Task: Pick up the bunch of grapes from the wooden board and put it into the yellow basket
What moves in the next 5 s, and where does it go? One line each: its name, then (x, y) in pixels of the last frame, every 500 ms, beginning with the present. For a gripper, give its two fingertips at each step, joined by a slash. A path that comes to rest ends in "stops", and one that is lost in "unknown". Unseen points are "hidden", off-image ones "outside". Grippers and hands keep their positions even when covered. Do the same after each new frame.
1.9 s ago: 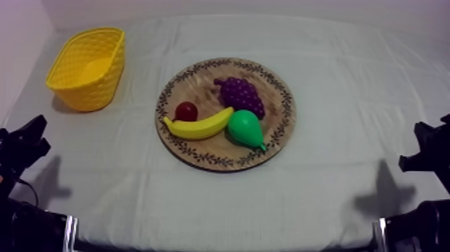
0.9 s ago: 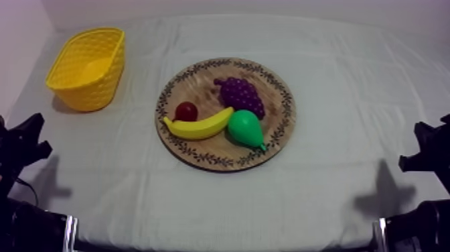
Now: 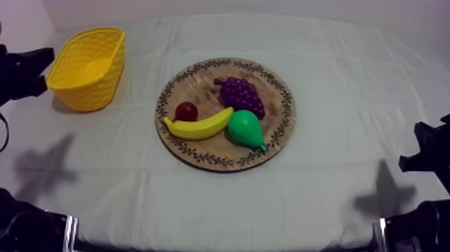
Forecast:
robot's left gripper: (53, 58)/(53, 58) (92, 39)/(92, 39) (127, 25)/(127, 25) (139, 21)/(139, 21) (166, 11)/(166, 11) (195, 11)/(195, 11) (203, 20)/(206, 24) (181, 14)/(204, 50) (188, 24)/(209, 63) (208, 43)/(225, 82) (217, 63)/(230, 101)

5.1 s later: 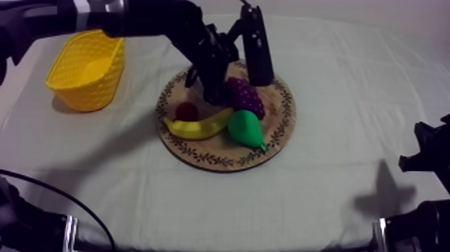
purple bunch of grapes: (241, 96) (241, 96) (244, 96) (244, 93) (244, 92) (243, 90) (248, 85) (263, 76) (266, 23) (135, 1) (69, 1)
robot's left gripper: (219, 65)/(233, 102) (225, 72)/(238, 107) (229, 76)/(242, 109) (230, 78)/(243, 109) (228, 80)/(242, 108) (228, 81)/(240, 106) (227, 79)/(239, 103) (242, 68)/(258, 98) (232, 21)/(260, 51) outside/(155, 2) outside

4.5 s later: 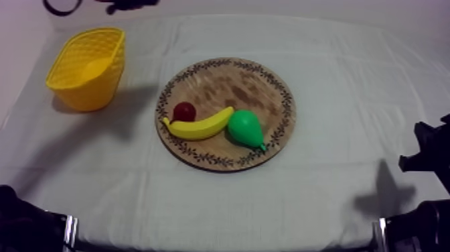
purple bunch of grapes: (135, 1) (69, 1) (67, 6) (78, 32) (83, 56) (92, 70) (101, 73) stops
robot's left gripper: outside/(155, 2) outside (57, 9)/(84, 8) (71, 41)/(96, 40) (73, 71)/(98, 71) (75, 69)/(106, 70) (71, 65)/(95, 65) (65, 73)/(69, 73) (50, 106)/(50, 106) (47, 134)/(47, 134) (39, 126)/(39, 126)

